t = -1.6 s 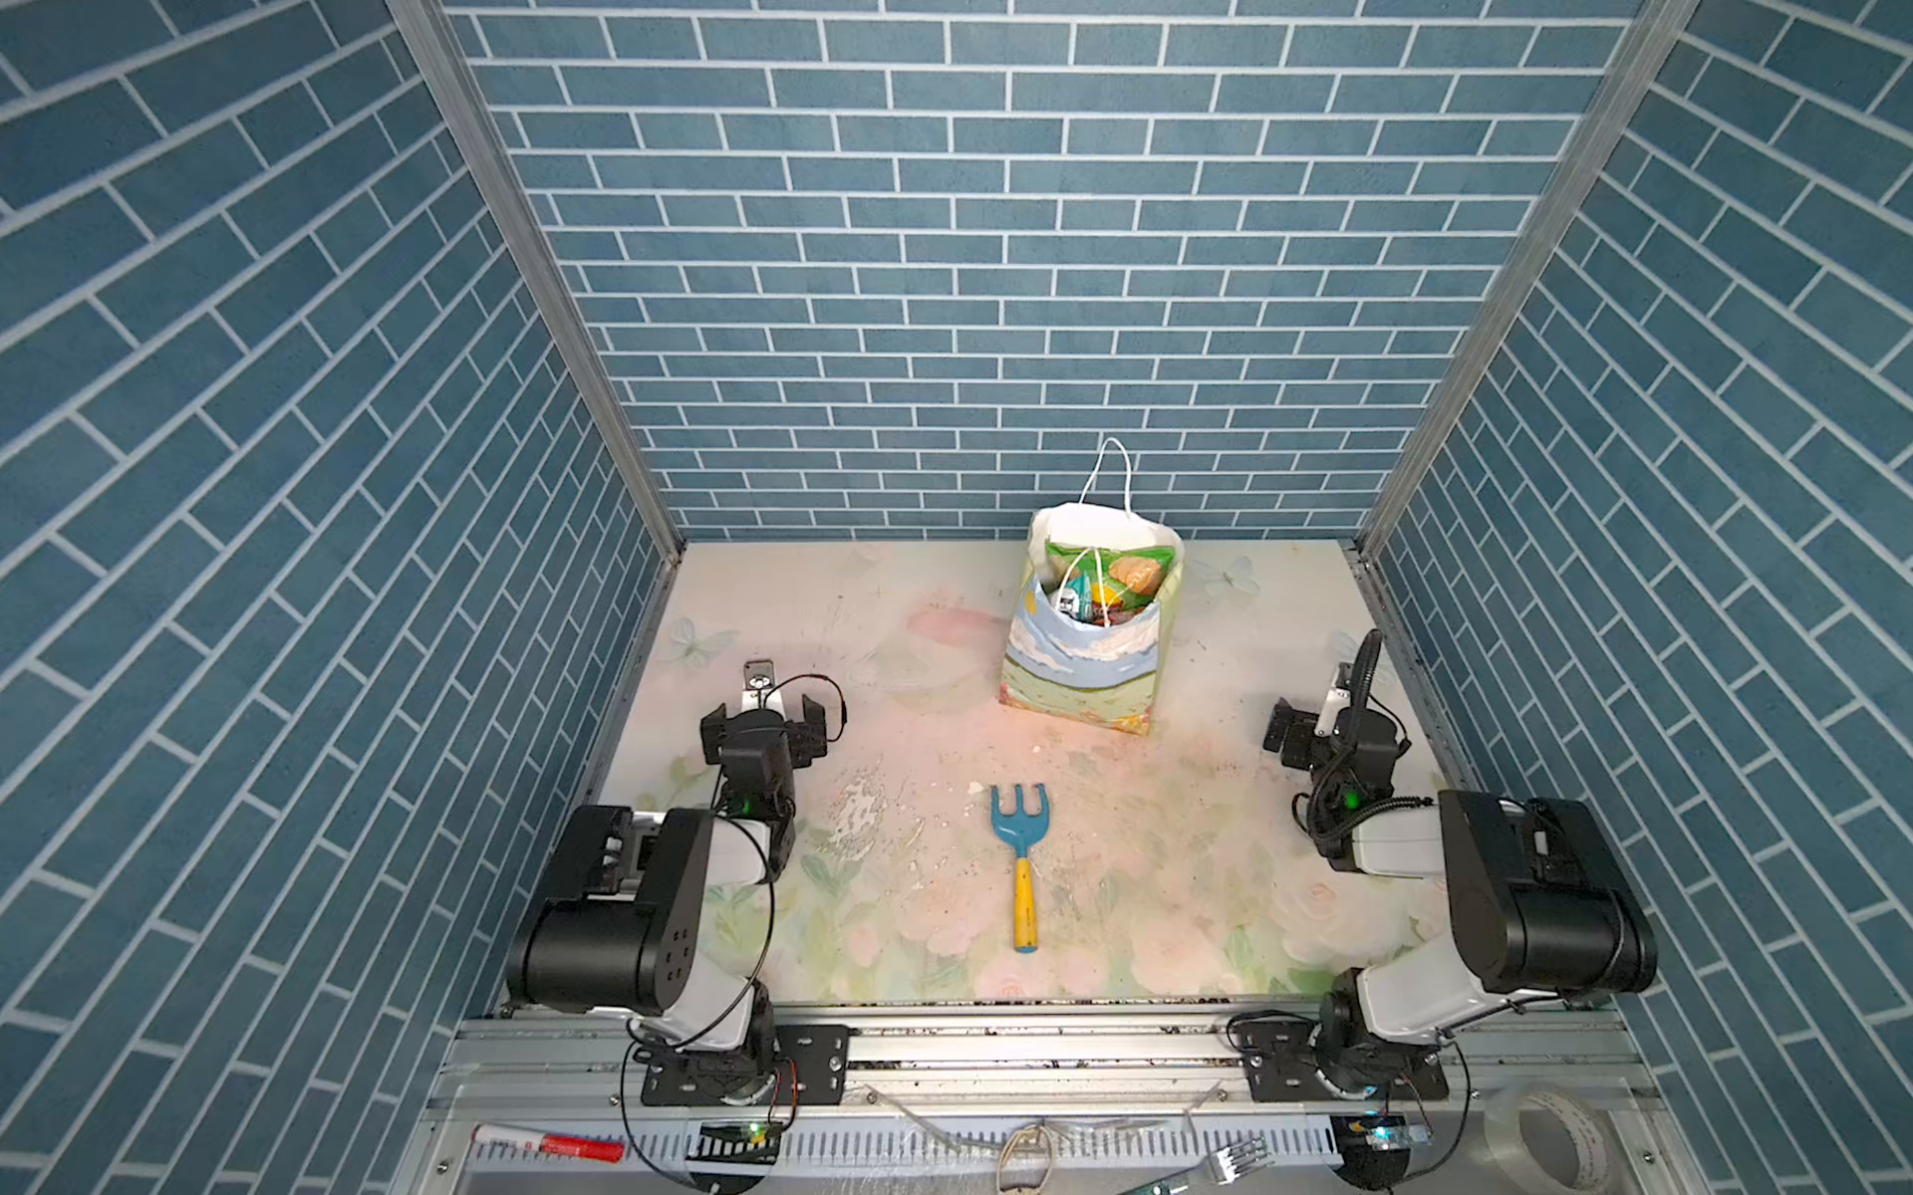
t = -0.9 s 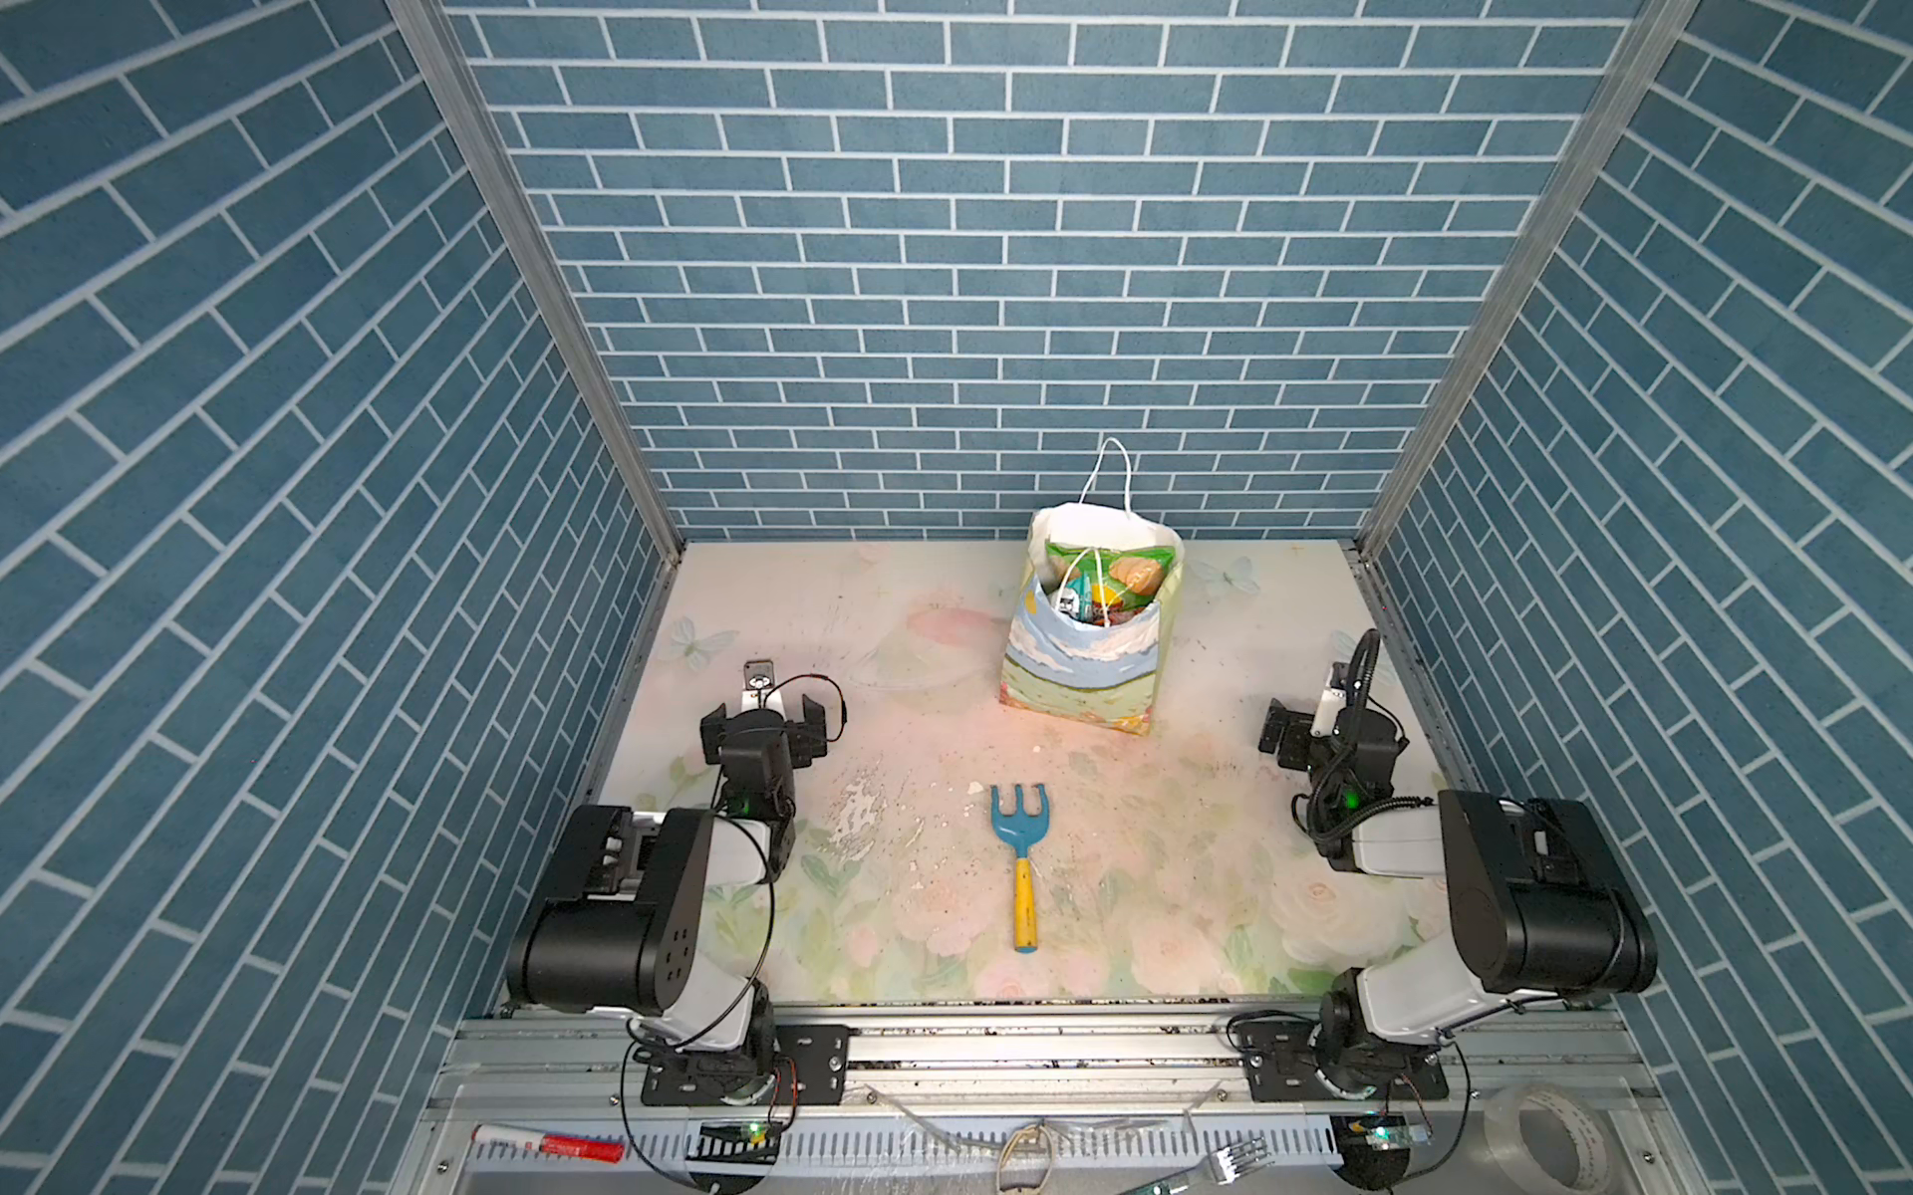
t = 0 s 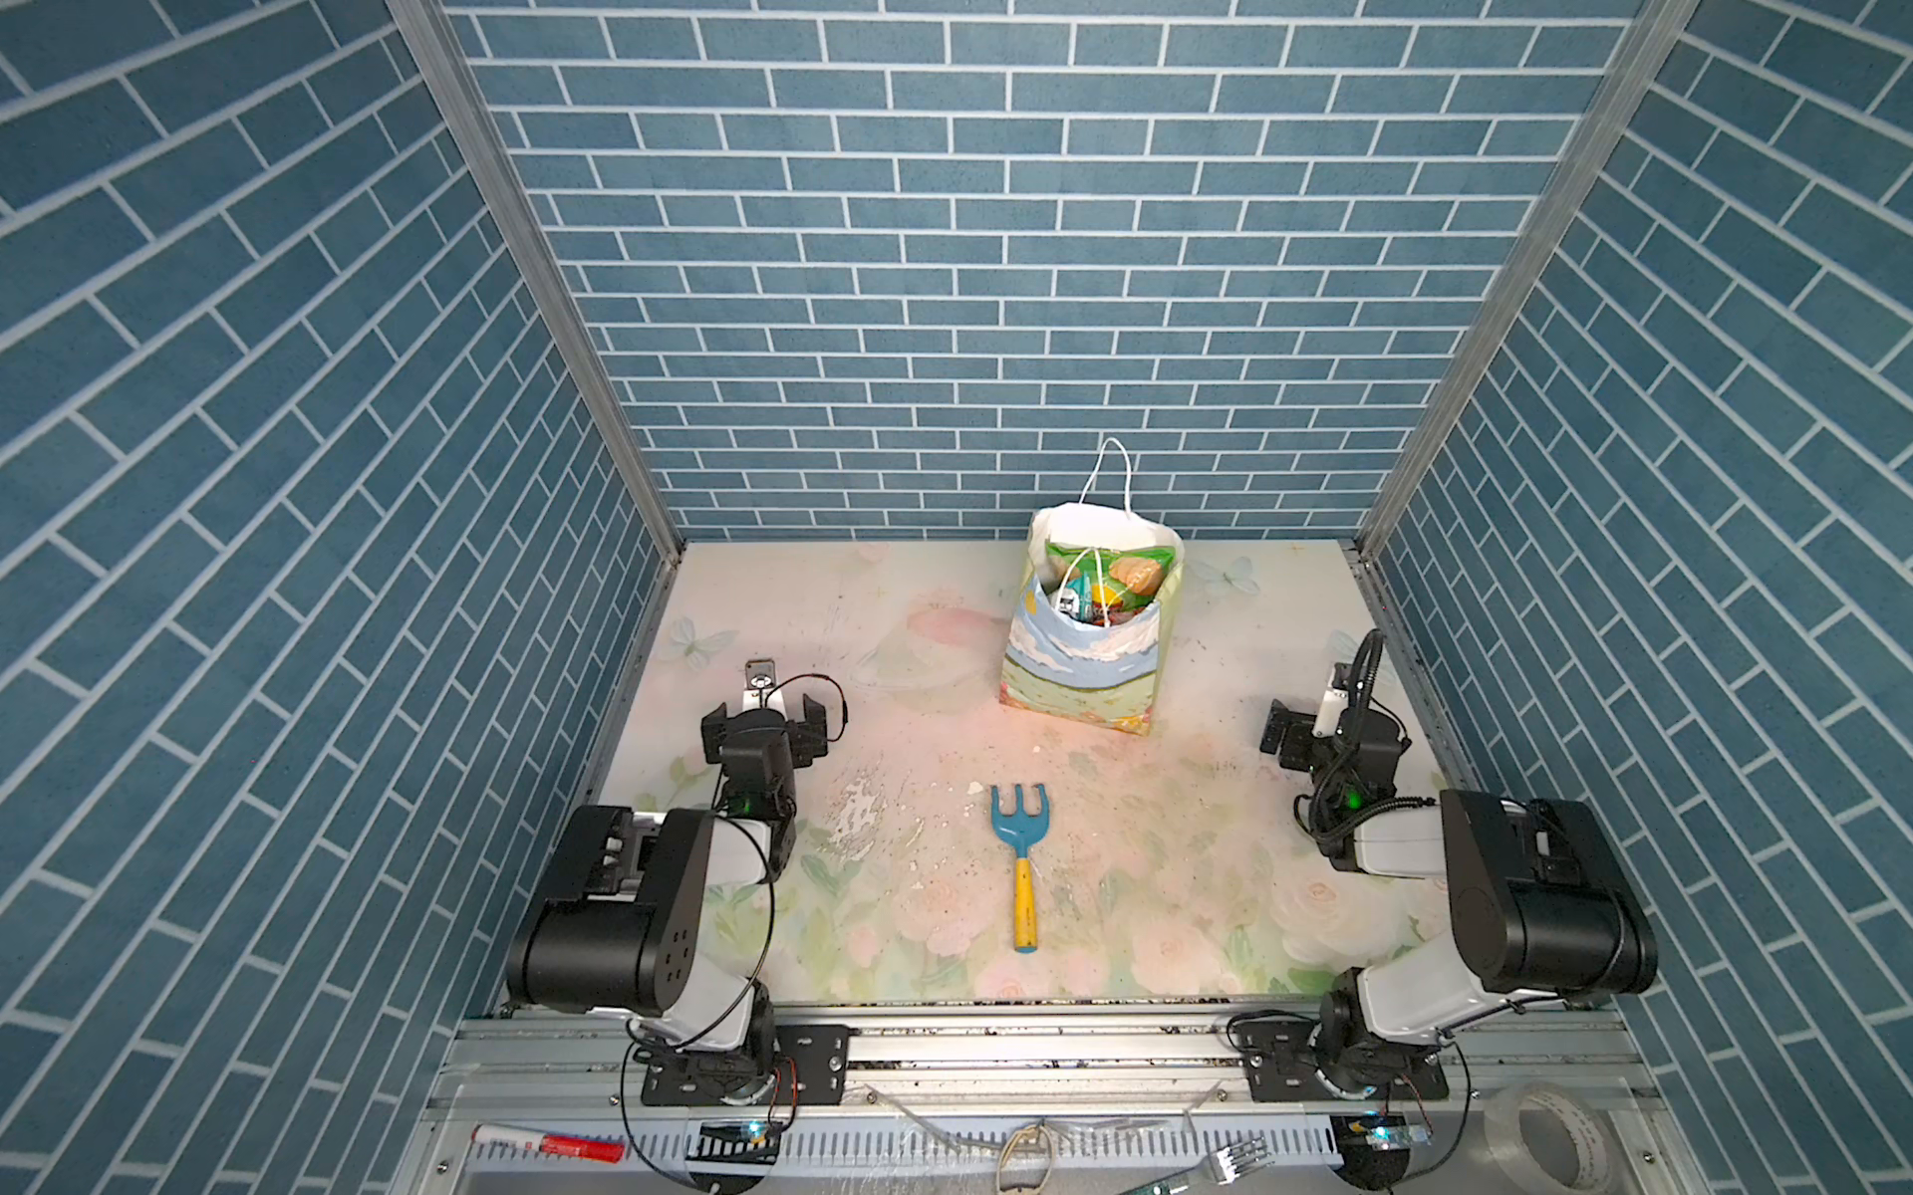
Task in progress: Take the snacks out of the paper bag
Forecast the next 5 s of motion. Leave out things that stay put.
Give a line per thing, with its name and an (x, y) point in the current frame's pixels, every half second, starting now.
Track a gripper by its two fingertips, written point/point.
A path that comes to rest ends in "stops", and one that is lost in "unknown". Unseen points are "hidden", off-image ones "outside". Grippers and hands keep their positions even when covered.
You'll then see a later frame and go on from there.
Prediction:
printed paper bag: (1091, 618) (1091, 618) (1091, 618) (1091, 618) (1091, 618) (1091, 618) (1091, 618) (1093, 620) (1110, 623) (1174, 619) (1164, 644)
teal candy packet: (1082, 600) (1082, 600) (1082, 600) (1082, 600) (1082, 600) (1082, 600) (1082, 600) (1080, 601) (1083, 606) (1127, 623) (1123, 638)
green chip bag: (1115, 580) (1115, 580) (1115, 580) (1115, 580) (1115, 580) (1115, 580) (1116, 580) (1122, 581) (1141, 585) (1192, 587) (1185, 614)
left gripper: (720, 705)/(810, 696) (751, 677)/(828, 670) (781, 650)/(847, 643) (793, 652)/(855, 646) (799, 666)/(859, 660) (801, 672)/(861, 666) (802, 672)/(862, 666) (807, 671)/(866, 665) (821, 668)/(877, 662) (868, 656)/(914, 650) (965, 651)/(999, 649)
right gripper: (1273, 702)/(1345, 711) (1287, 666)/(1352, 675) (1300, 631)/(1358, 640) (1249, 587)/(1296, 595) (1176, 539)/(1209, 548) (1131, 522)/(1162, 534) (1127, 533)/(1154, 545) (1153, 546)/(1162, 552) (1181, 559)/(1190, 565) (1218, 567)/(1227, 573) (1210, 622)/(1219, 628)

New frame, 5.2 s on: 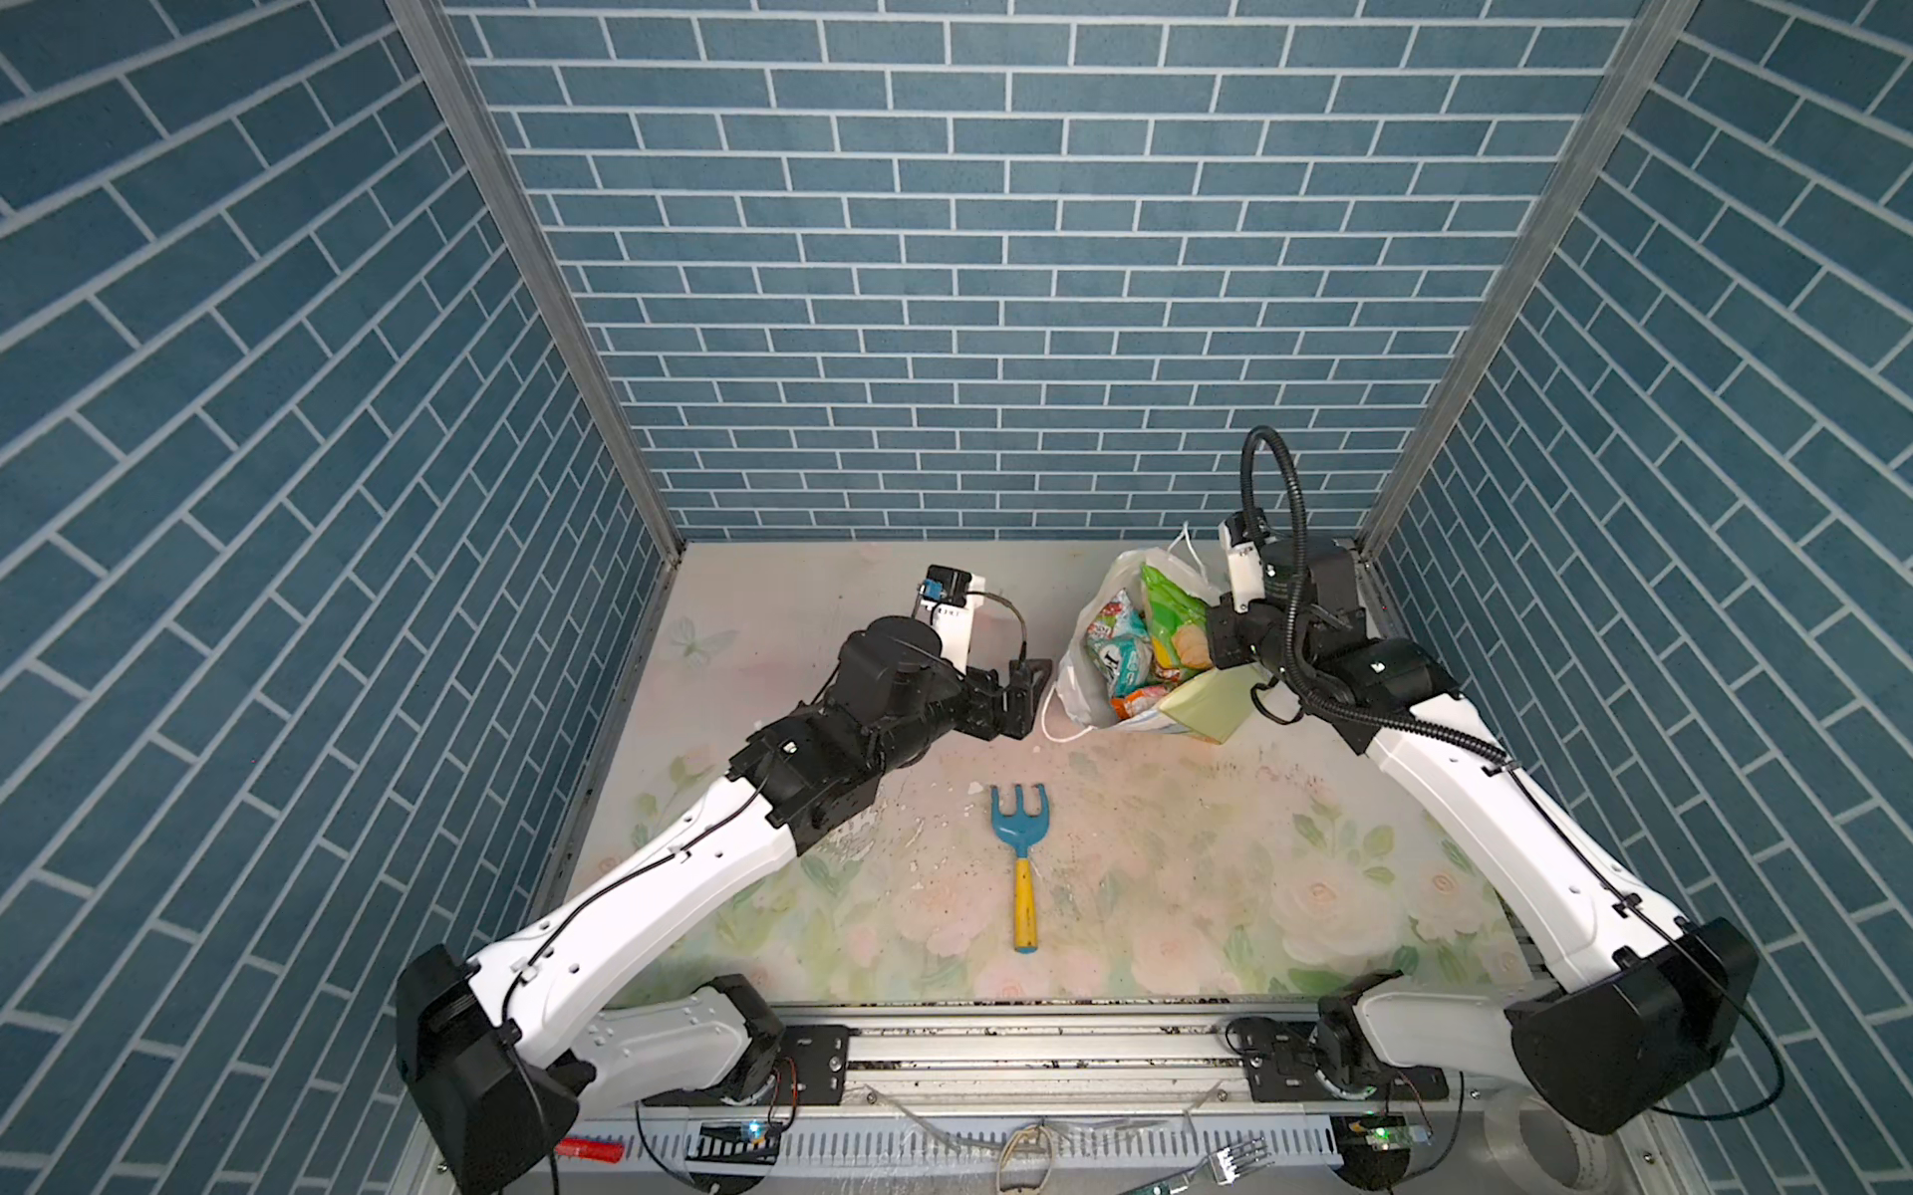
green chip bag: (1181, 621) (1169, 630) (1156, 636) (1146, 639) stops
left gripper: (1016, 660)/(1052, 663) (1088, 684)/(1118, 702) (1103, 686)/(1131, 708) (1116, 683)/(1142, 707) (1123, 675)/(1139, 693) (1120, 670)/(1131, 682) (1116, 666)/(1125, 675) (1106, 654)/(1115, 661) (1093, 646)/(1102, 652) (1083, 644)/(1092, 649) (1067, 641)/(1076, 647)
right gripper: (1207, 633)/(1216, 639) (1199, 645)/(1207, 651) (1182, 653)/(1191, 659) (1172, 657)/(1181, 663) stops

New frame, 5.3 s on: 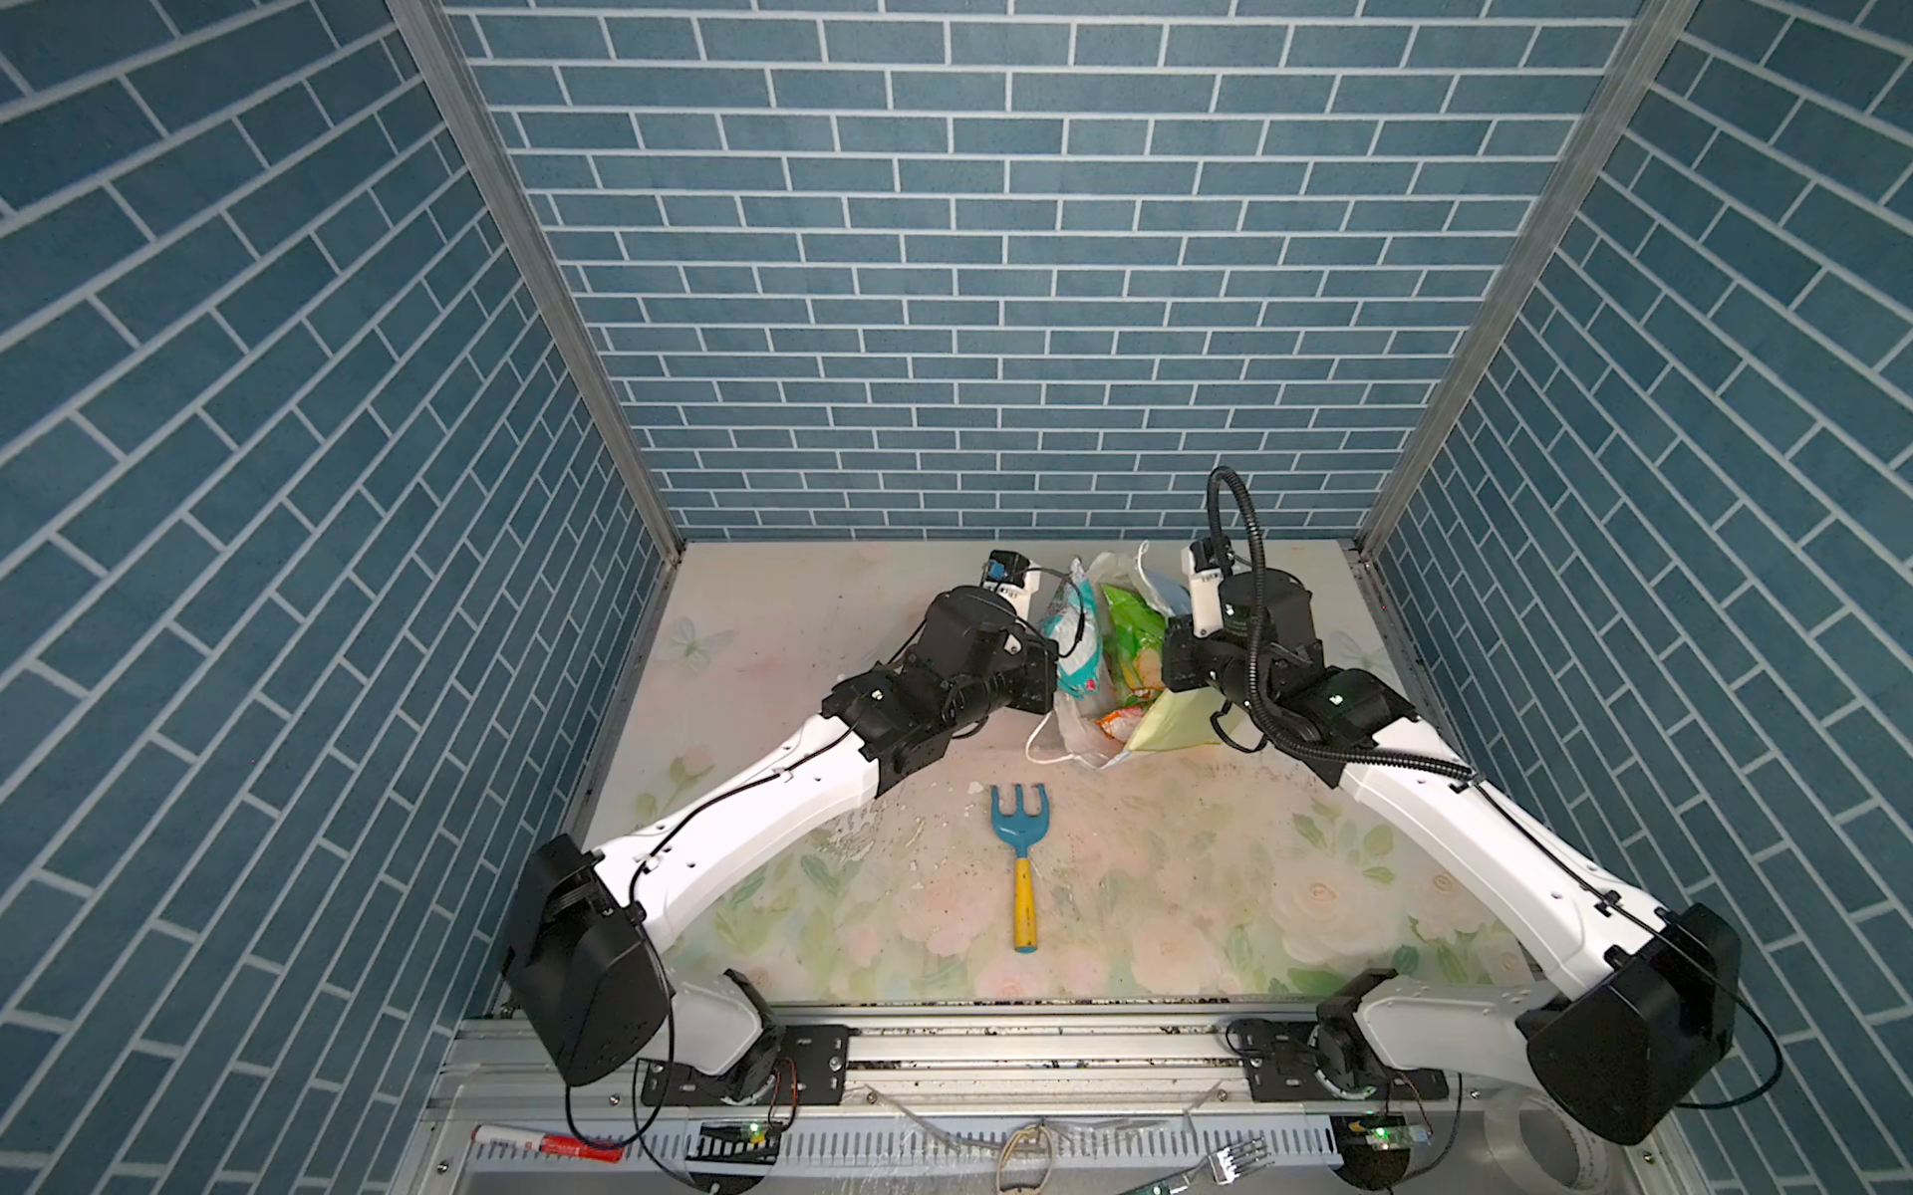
teal candy packet: (1079, 633) (971, 577) hidden (738, 696) hidden (753, 738) stops
left gripper: (1055, 639)/(1064, 645) (953, 609)/(962, 615) (846, 627)/(855, 630) (780, 681)/(789, 684) (777, 699)/(831, 690) (783, 678)/(842, 669) (802, 674)/(858, 666) (851, 670)/(893, 664) (907, 672)/(940, 667) (983, 672)/(1018, 674) (1032, 676)/(1066, 685)

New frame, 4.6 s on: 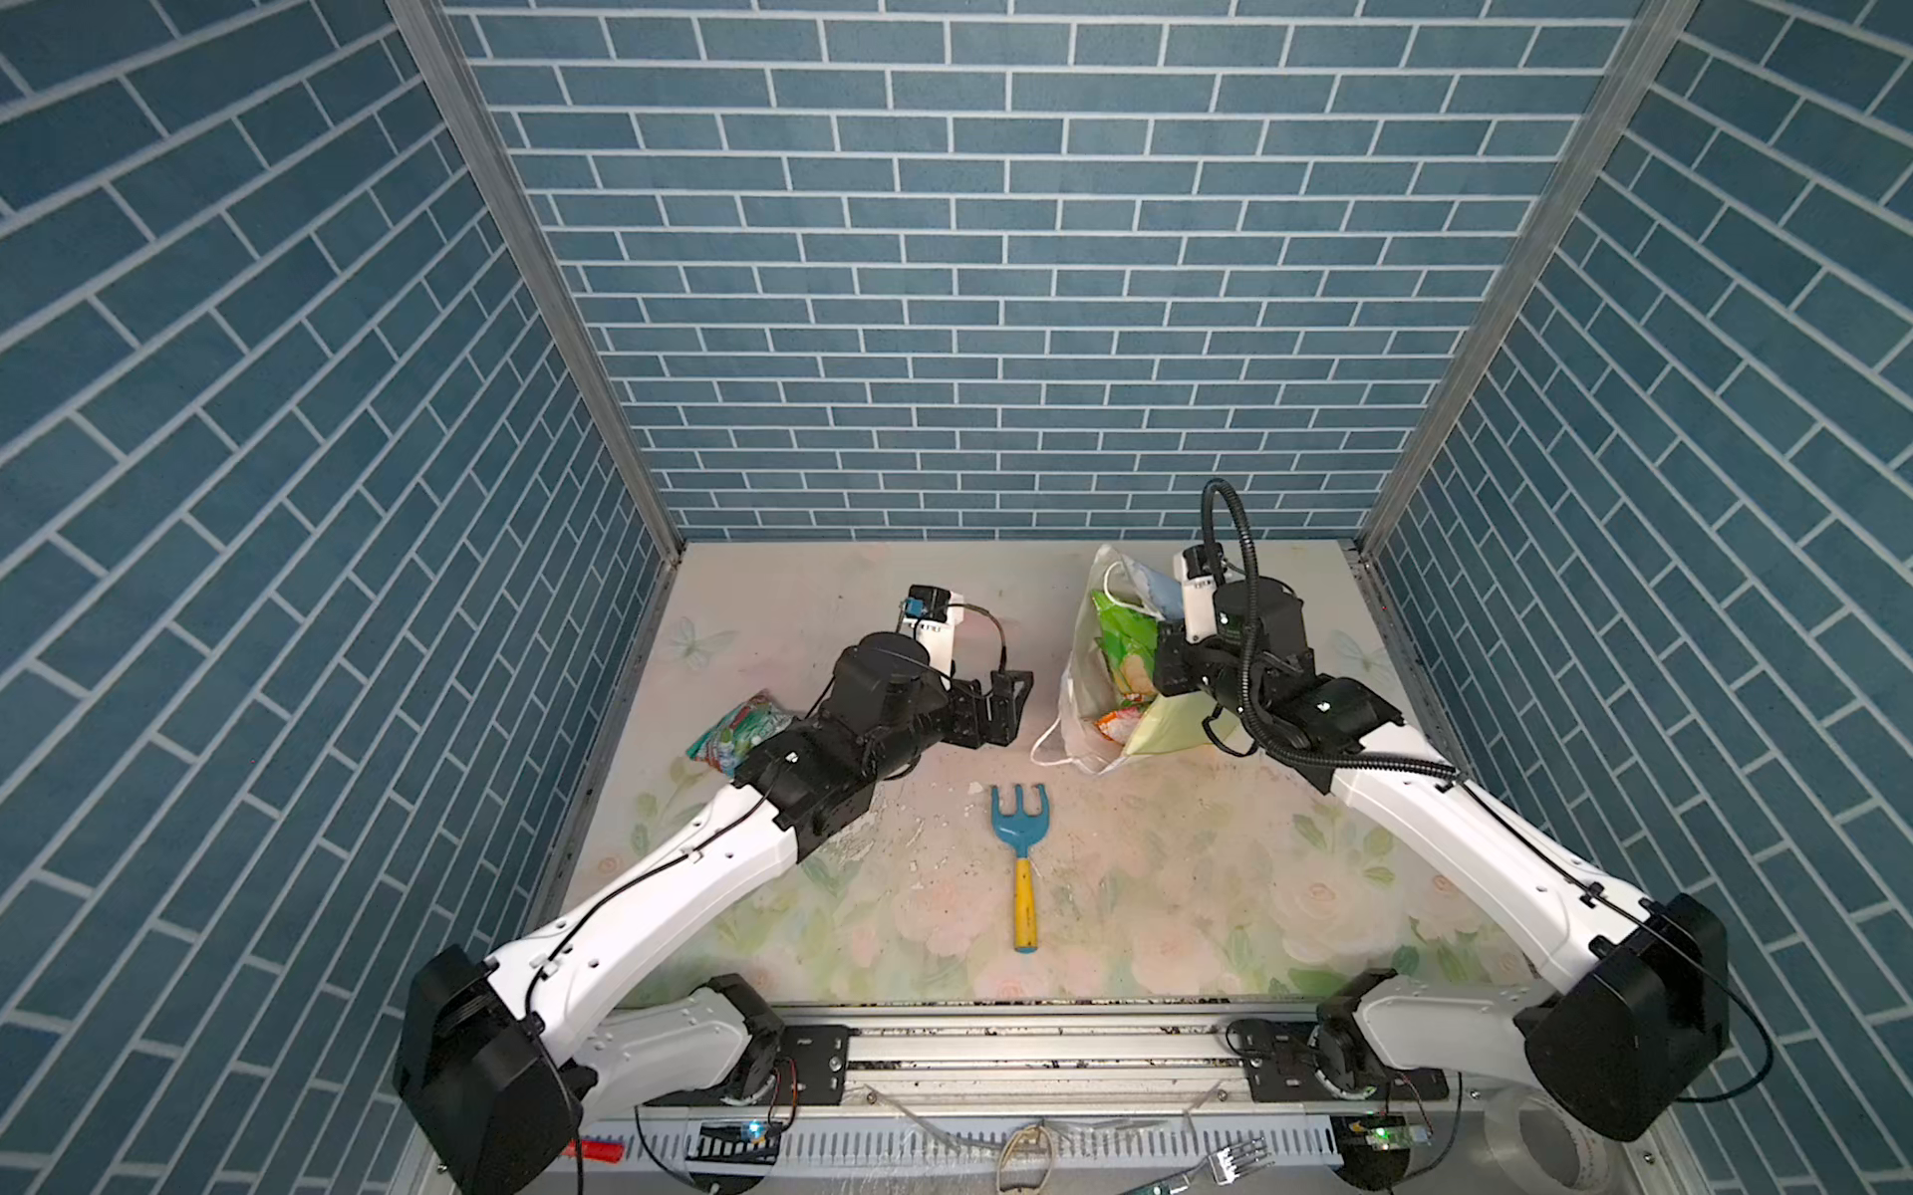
left gripper: (998, 672)/(1034, 675) (1040, 677)/(1075, 687) (1082, 681)/(1115, 699) (1099, 672)/(1131, 693) (1117, 663)/(1147, 688) (1126, 661)/(1147, 681) (1121, 668)/(1131, 678) (1109, 667)/(1118, 676) (1098, 666)/(1107, 675) (1089, 664)/(1098, 673) (1074, 659)/(1083, 668)

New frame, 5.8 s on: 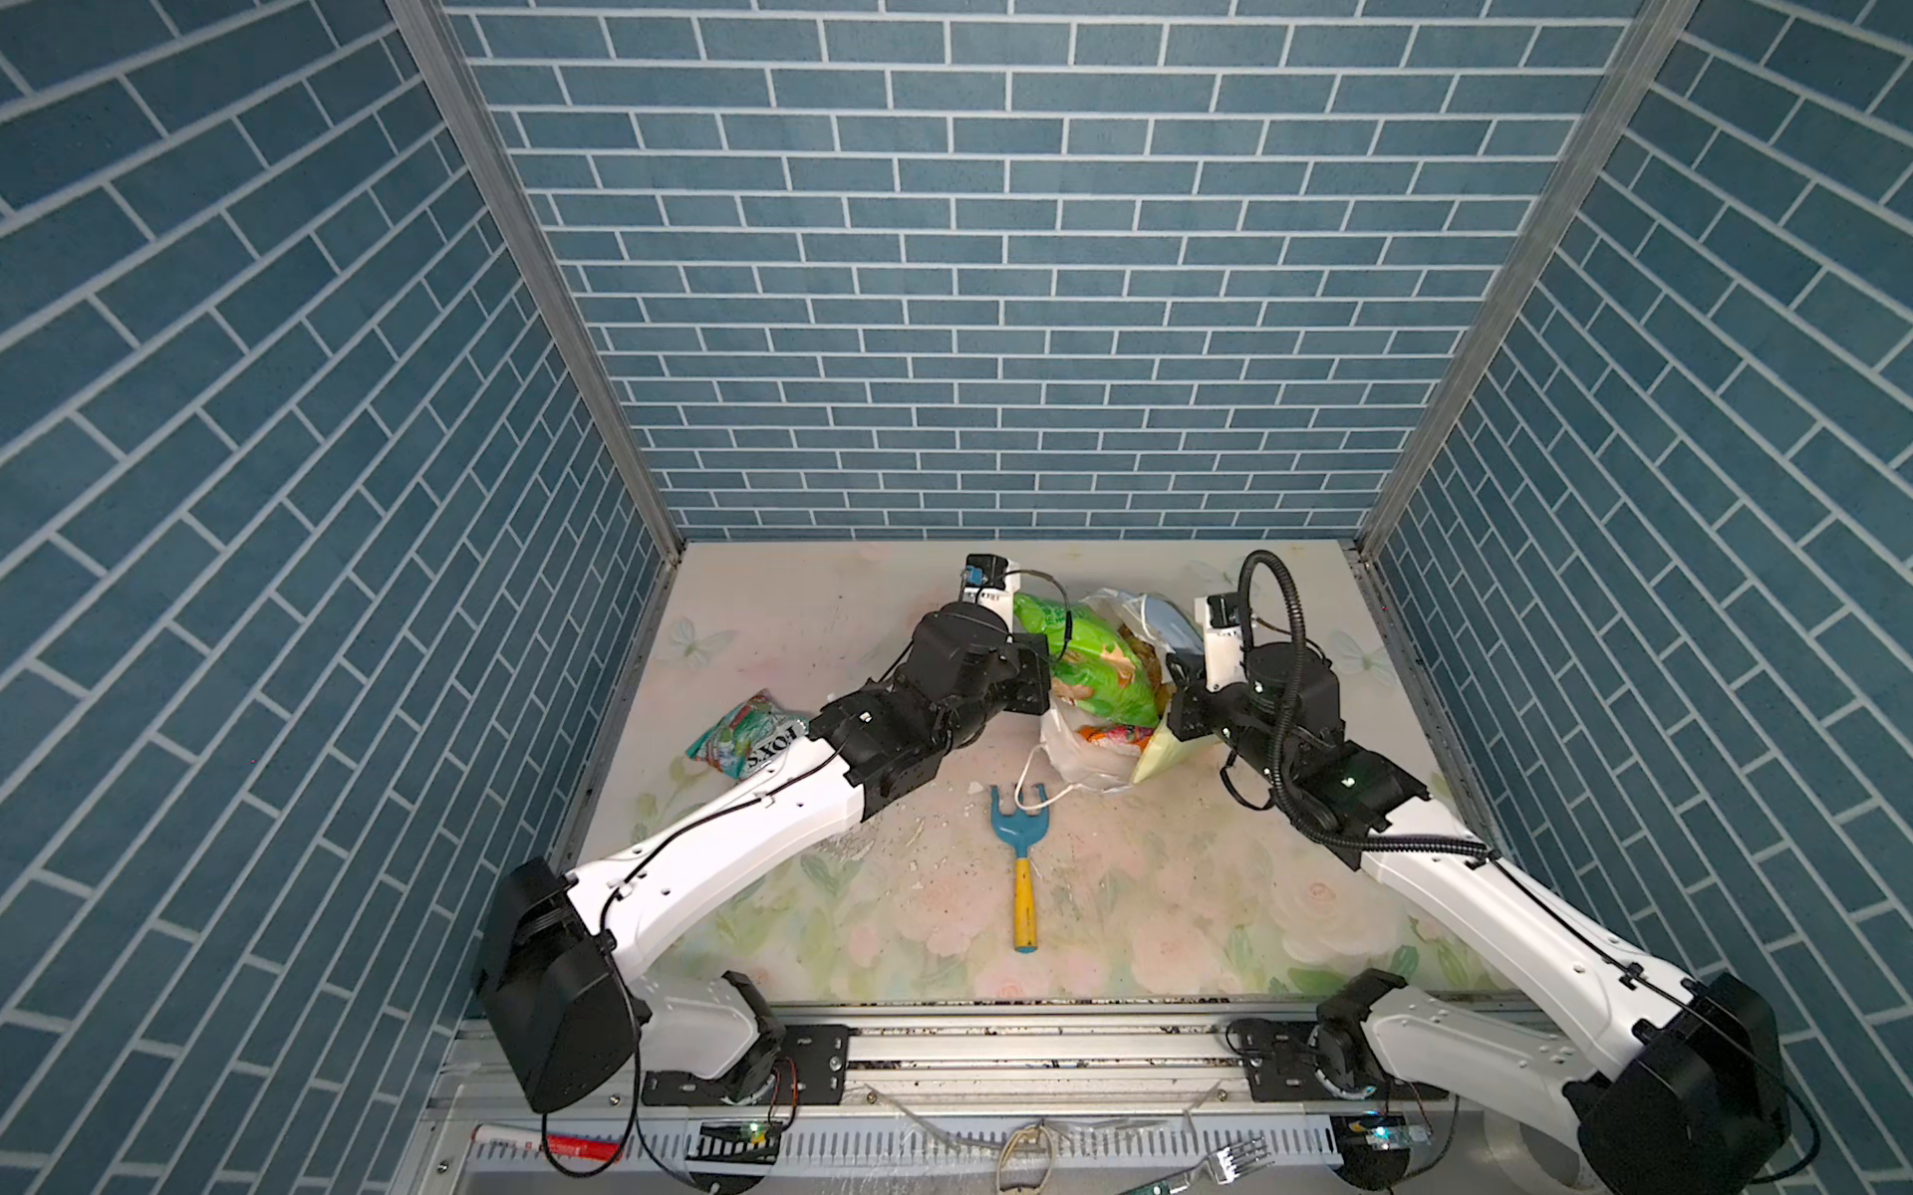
green chip bag: (1088, 663) (1068, 659) (1039, 653) (1006, 648) (976, 646) (906, 650) (859, 658) (842, 665) (835, 668) (828, 671) (819, 694)
left gripper: (1043, 648)/(1052, 657) (1023, 644)/(1032, 653) (992, 635)/(1001, 644) (952, 630)/(961, 639) (928, 630)/(937, 639) (891, 628)/(900, 635) (856, 635)/(865, 641) (832, 639)/(844, 645) (813, 639)/(831, 645) (794, 639)/(818, 645) (750, 607)/(803, 592)

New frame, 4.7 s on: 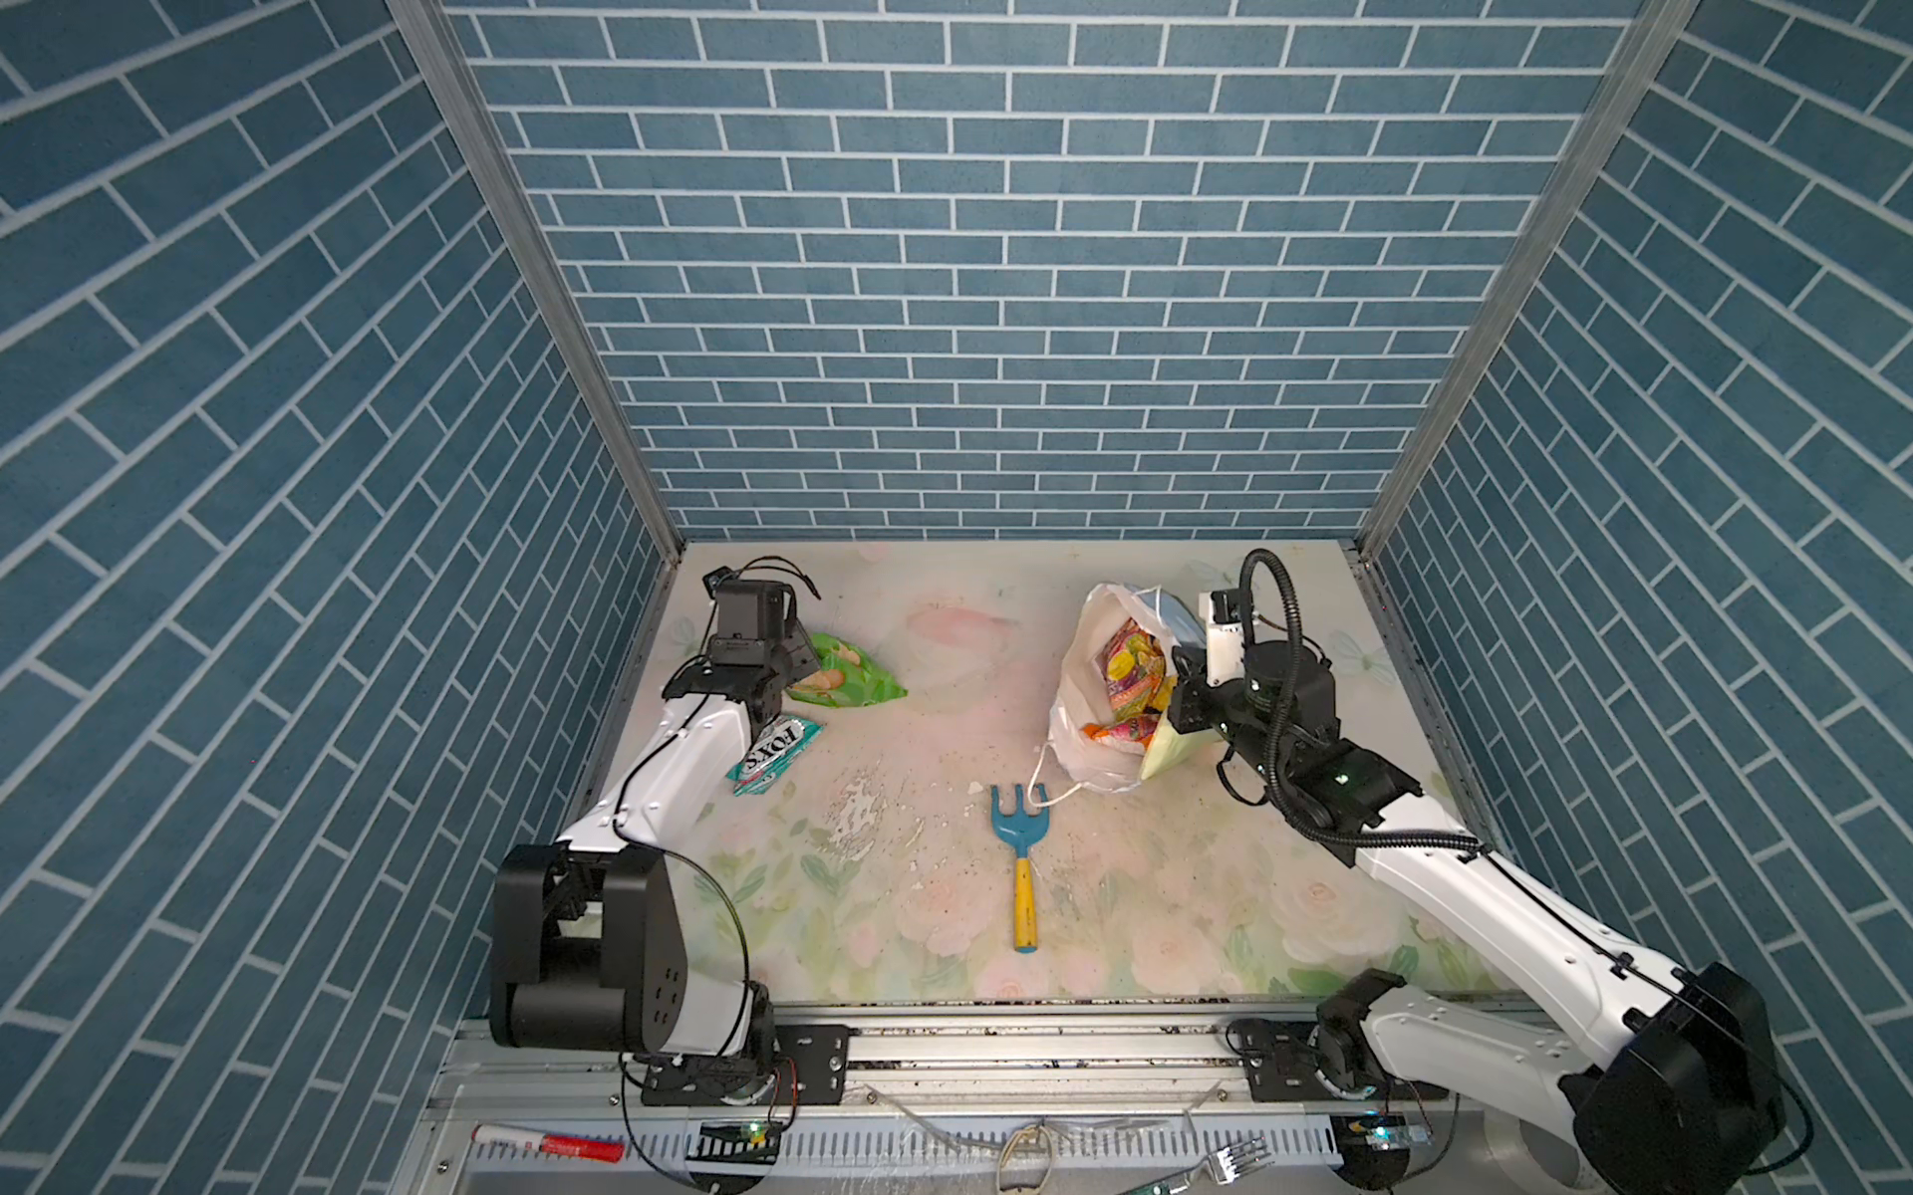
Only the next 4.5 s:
left gripper: (786, 639)/(813, 645) (763, 608)/(817, 596) (853, 636)/(898, 631) (939, 657)/(975, 653) (983, 668)/(1019, 665) (1046, 707)/(1078, 716) (1076, 714)/(1105, 730) (1095, 710)/(1122, 731) (1110, 711)/(1136, 735) (1122, 719)/(1144, 743)

